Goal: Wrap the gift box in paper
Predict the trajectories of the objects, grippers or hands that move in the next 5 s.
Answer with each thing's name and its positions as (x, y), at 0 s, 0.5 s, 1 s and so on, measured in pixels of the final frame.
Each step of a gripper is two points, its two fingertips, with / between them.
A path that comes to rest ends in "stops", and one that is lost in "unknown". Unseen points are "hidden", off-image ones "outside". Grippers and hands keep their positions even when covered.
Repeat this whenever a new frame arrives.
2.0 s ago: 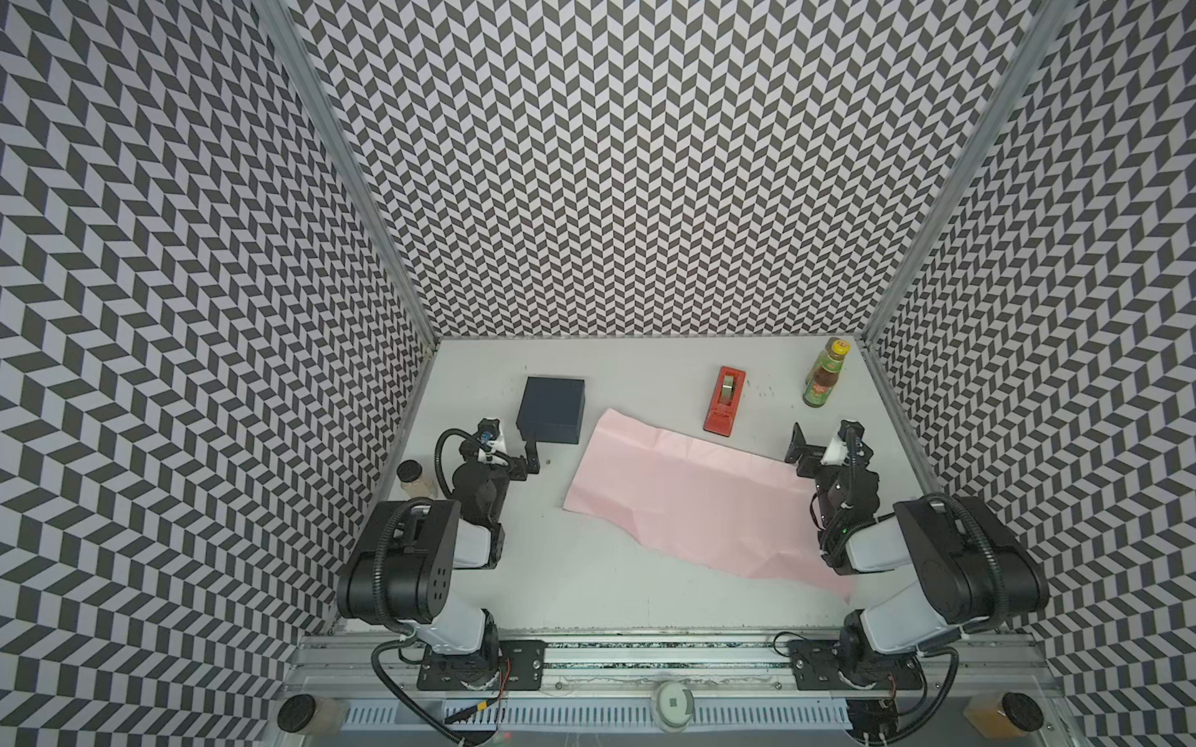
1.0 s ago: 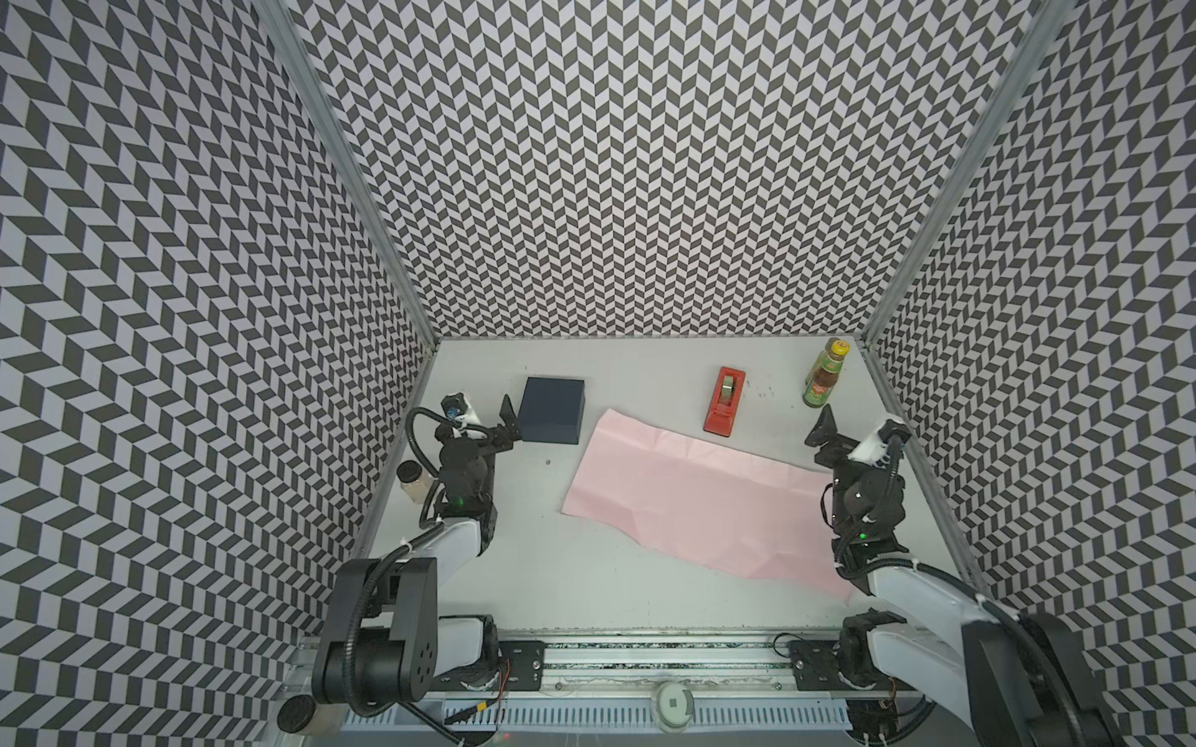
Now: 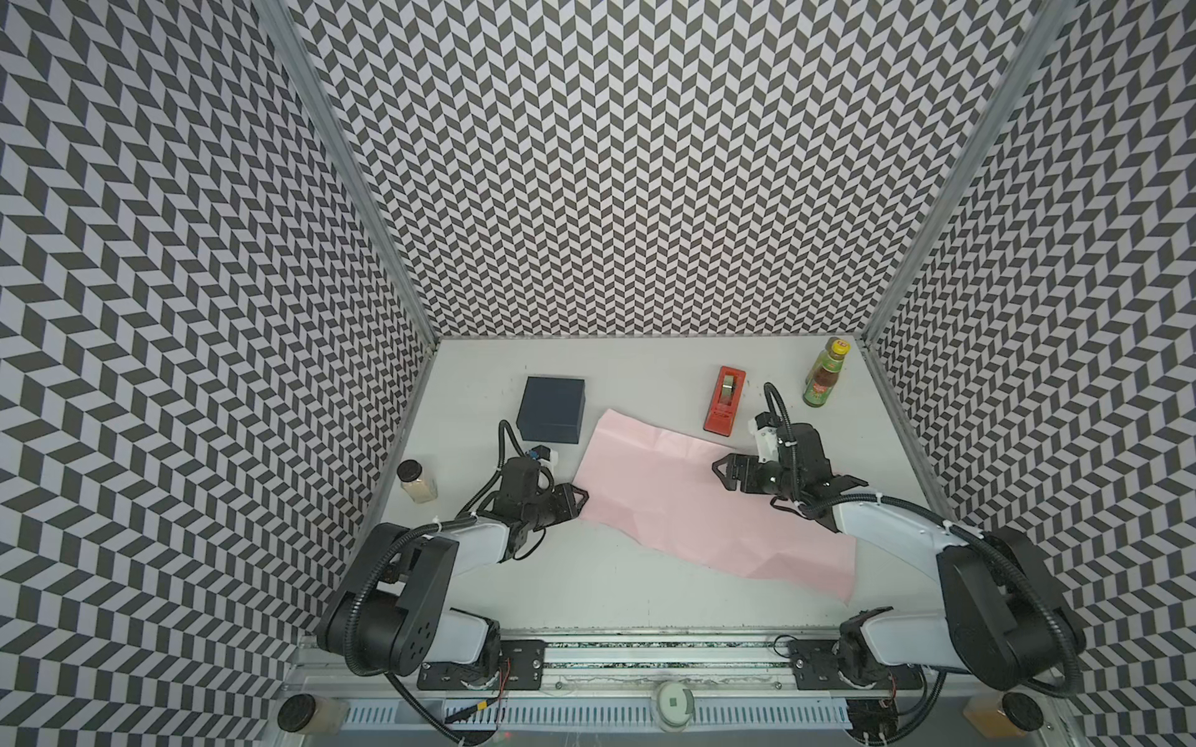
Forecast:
dark blue gift box: (551, 409) (551, 409) (551, 409) (551, 409) (551, 409) (551, 409) (551, 409) (551, 409) (554, 405) (566, 396) (609, 389)
robot's left gripper: (577, 499)/(588, 495) (577, 509)/(577, 509) (571, 498)/(571, 497) (571, 526)/(588, 515) (532, 462)/(560, 448) (490, 396)/(522, 377) (504, 400)/(534, 387) (524, 407)/(542, 396) (525, 406)/(539, 397) (541, 393)/(552, 384) (579, 382)/(589, 374)
robot's right gripper: (713, 467)/(746, 469) (695, 448)/(726, 450) (674, 464)/(703, 461) (676, 466)/(705, 462) (663, 467)/(688, 463) (631, 432)/(663, 427) (569, 415)/(597, 419) (553, 408)/(578, 412) (558, 408)/(577, 410) (574, 395)/(592, 396) (614, 388)/(630, 389)

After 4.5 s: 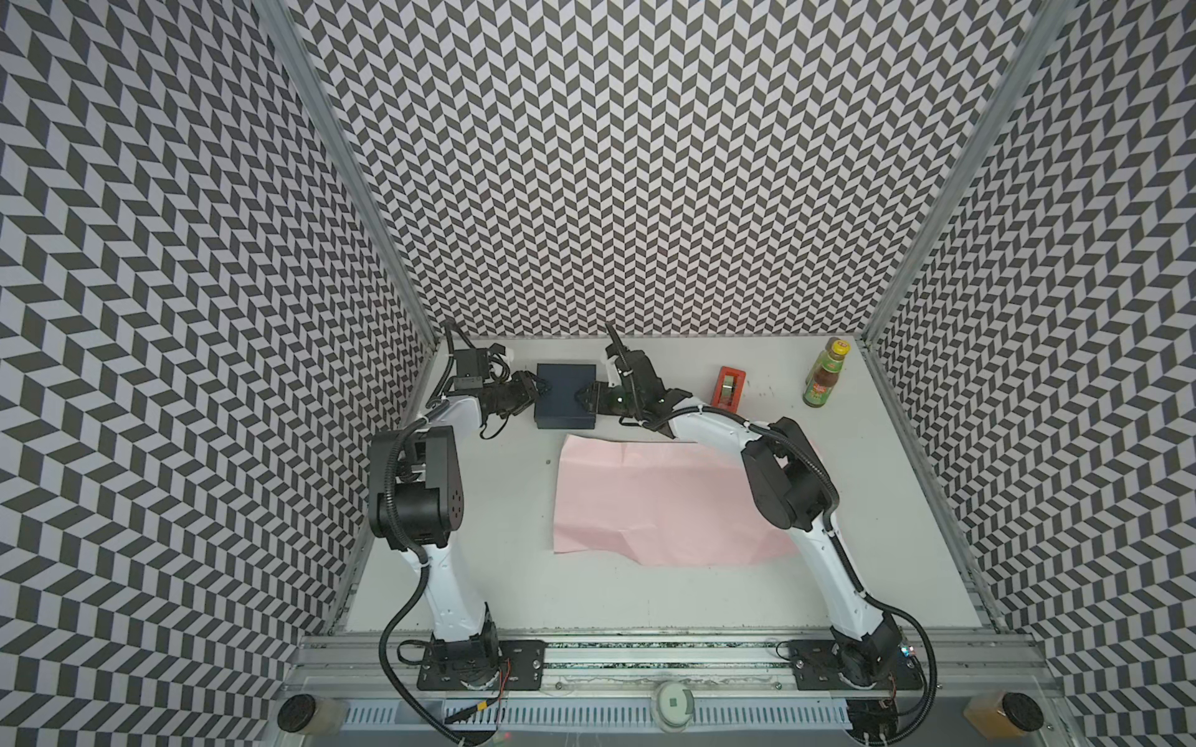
dark blue gift box: (566, 396) (609, 389) (661, 438) (687, 481) stops
robot's left gripper: (541, 393)/(552, 384) (579, 382)/(589, 374) (637, 439)/(648, 431) (659, 500)/(672, 493) (660, 498)/(675, 491) (662, 492)/(677, 485) (658, 488)/(675, 480) (661, 482)/(680, 474) (661, 475)/(682, 467) (661, 486)/(681, 478) (651, 474)/(675, 469)
robot's right gripper: (574, 395)/(592, 396) (614, 388)/(630, 389) (675, 435)/(692, 435) (695, 477)/(713, 477) (695, 473)/(714, 473) (698, 483)/(719, 483) (694, 483)/(716, 483) (695, 485)/(723, 484) (700, 479)/(736, 478) (708, 470)/(747, 471) (770, 438)/(812, 452)

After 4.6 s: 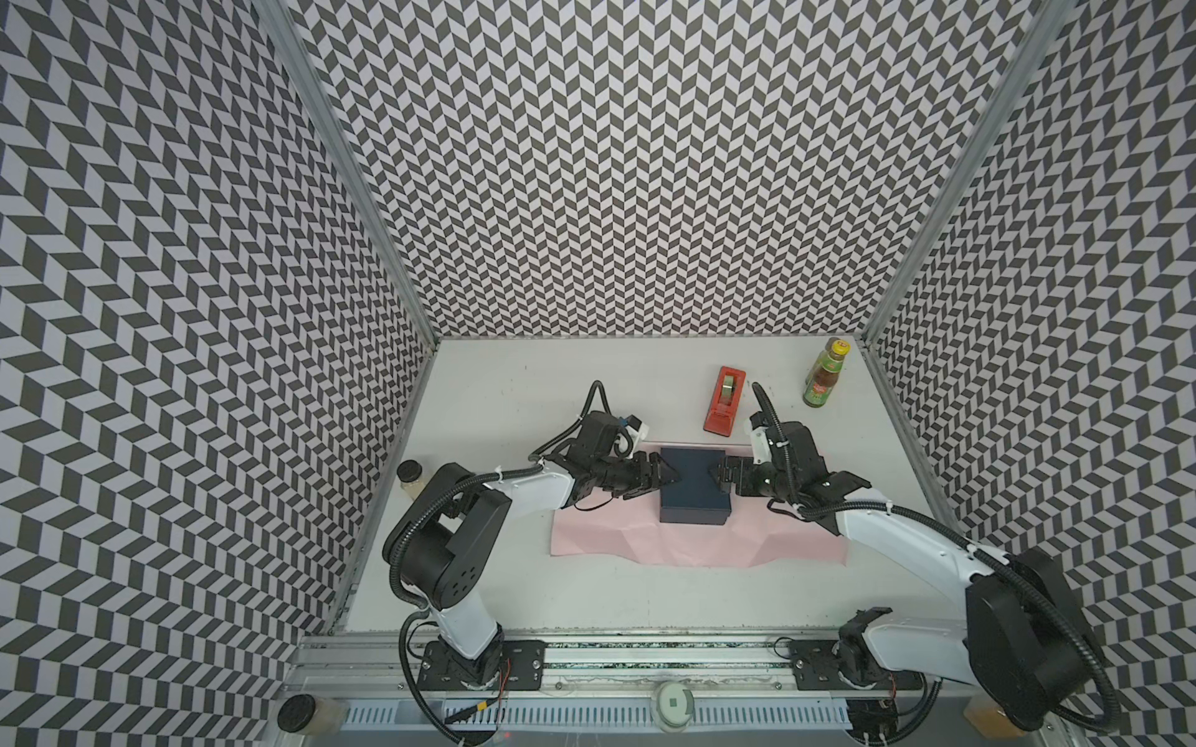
pink and purple wrapping paper: (695, 502) (695, 502) (695, 502) (694, 502) (693, 502) (691, 502) (686, 502) (668, 501) (657, 502) stops
robot's left gripper: (661, 485)/(681, 477) (651, 471)/(675, 467) (652, 486)/(673, 483) (655, 482)/(675, 480) (652, 482)/(673, 479) (652, 479)/(673, 477) (654, 475)/(675, 474) (666, 469)/(687, 467) (672, 469)/(691, 466) (679, 467)/(697, 460) (688, 456)/(699, 451)
robot's right gripper: (709, 469)/(748, 471) (793, 439)/(835, 459) (806, 472)/(849, 496) (795, 479)/(826, 497) (796, 474)/(817, 485) (786, 474)/(805, 482) (796, 474)/(800, 475) (757, 467)/(760, 467) (711, 473)/(715, 473) (698, 469)/(701, 470) (691, 477)/(695, 477)

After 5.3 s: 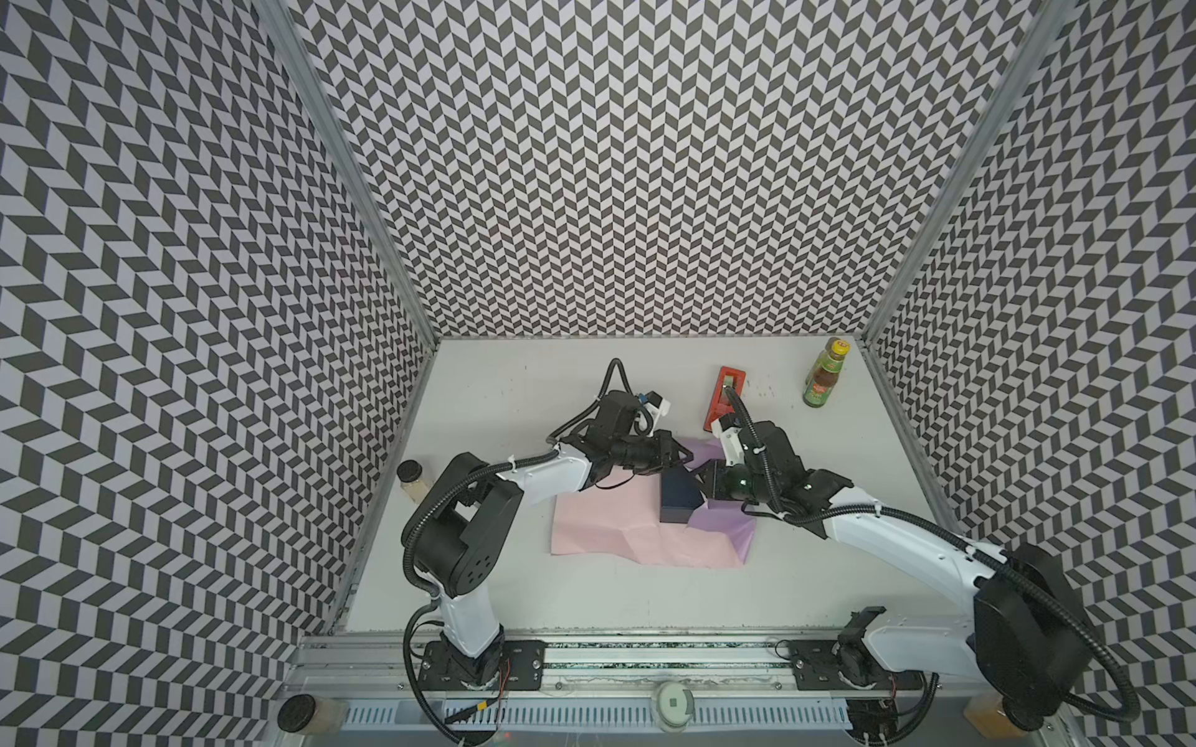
robot's left gripper: (691, 457)/(694, 457) (681, 460)/(682, 459) (673, 459)/(674, 459) (670, 455)/(670, 455) (667, 455)/(668, 455) (661, 453)/(669, 450) (648, 478)/(662, 473) (654, 477)/(664, 473) stops
robot's right gripper: (689, 476)/(695, 477) (698, 465)/(722, 463) (700, 471)/(728, 468) (702, 469)/(743, 468) (696, 474)/(734, 474) (691, 479)/(727, 481) stops

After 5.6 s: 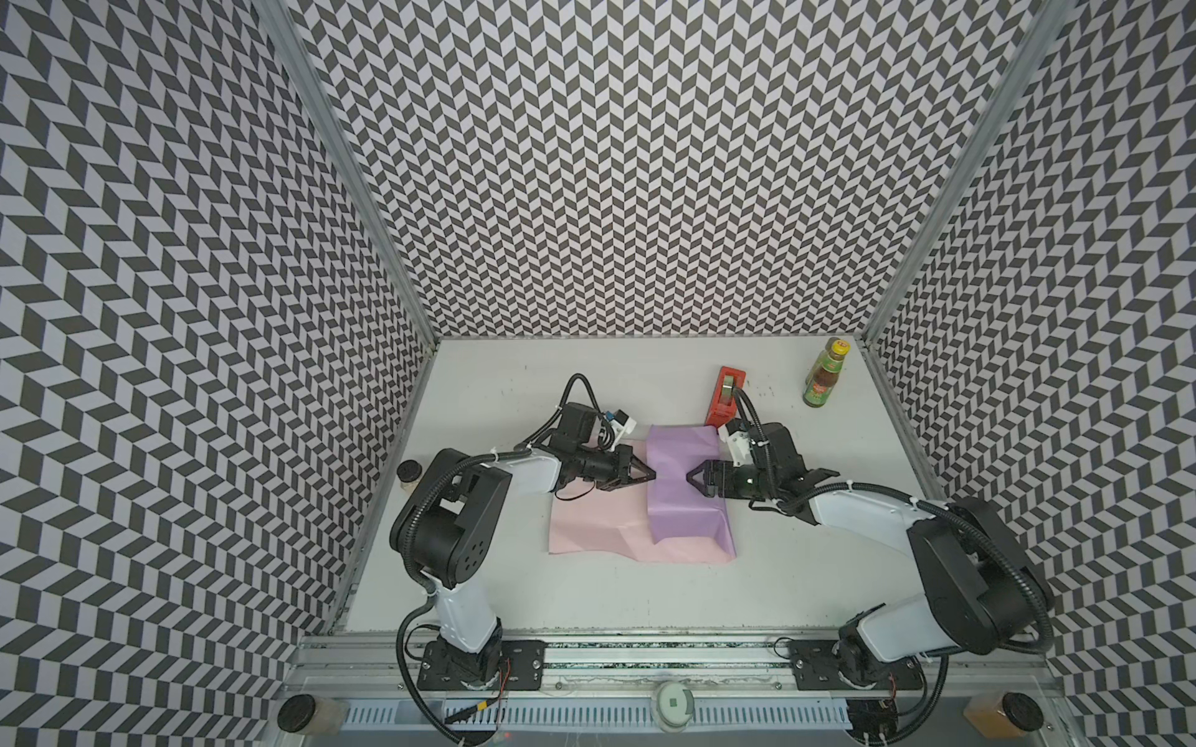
pink and purple wrapping paper: (641, 495) (641, 495) (641, 495) (641, 495) (641, 495) (641, 495) (644, 494) (659, 490) (677, 493) stops
robot's left gripper: (654, 476)/(655, 476) (653, 475)/(654, 475) (653, 475)/(653, 475) (641, 474)/(651, 469) (552, 452)/(572, 440) (548, 488)/(570, 474) (565, 489)/(568, 487) (605, 457)/(606, 457) (637, 457)/(637, 457) (657, 454)/(658, 453) (645, 451)/(646, 451)

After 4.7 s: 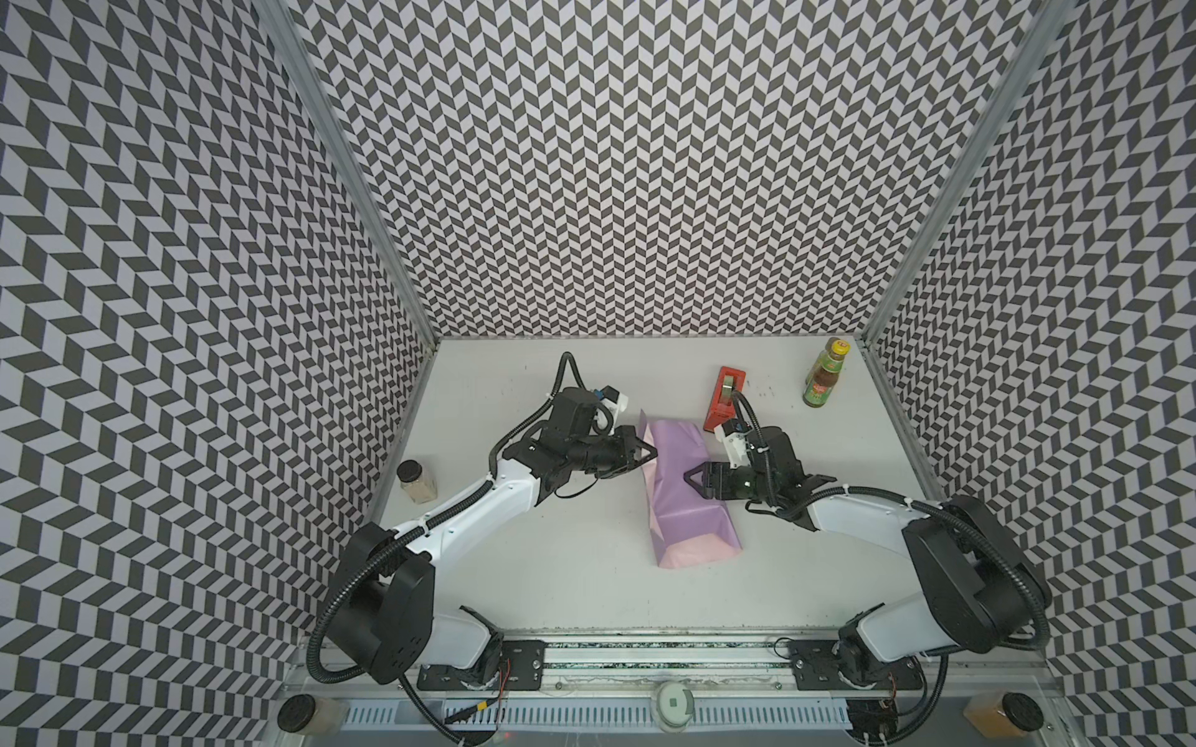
robot's left gripper: (656, 452)/(657, 452) (643, 453)/(643, 453) (627, 457)/(628, 457) (636, 455)/(636, 455) (657, 454)/(658, 454) (666, 452)/(667, 452) (655, 453)/(655, 453) (635, 462)/(636, 462) (653, 459)/(654, 459) (676, 459)/(677, 459) (684, 465)/(685, 465)

